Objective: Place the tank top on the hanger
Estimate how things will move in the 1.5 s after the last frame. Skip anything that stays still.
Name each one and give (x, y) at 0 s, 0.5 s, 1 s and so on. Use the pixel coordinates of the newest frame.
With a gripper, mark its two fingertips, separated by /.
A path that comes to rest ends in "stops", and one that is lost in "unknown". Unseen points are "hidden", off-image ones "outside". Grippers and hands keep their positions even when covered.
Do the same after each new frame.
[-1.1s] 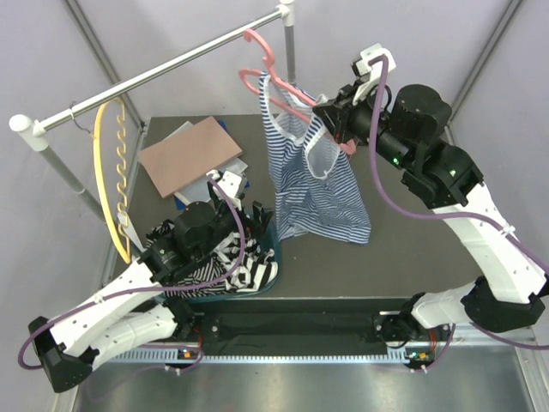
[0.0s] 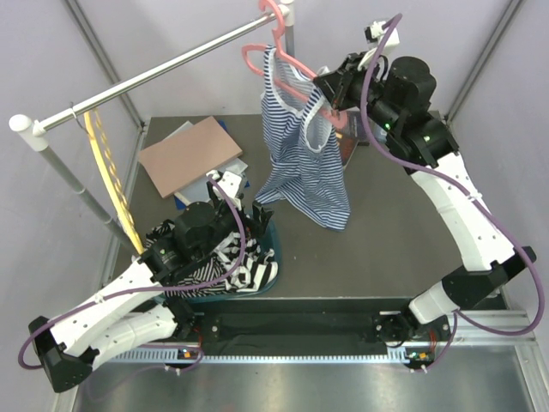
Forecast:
robot's left gripper: (244, 195)/(273, 209) (244, 195)/(272, 209) (243, 197)/(272, 211) (231, 207)/(261, 215)
robot's right gripper: (317, 78)/(318, 78) (314, 86)/(324, 84) (309, 96)/(339, 85) (346, 164)/(378, 154)

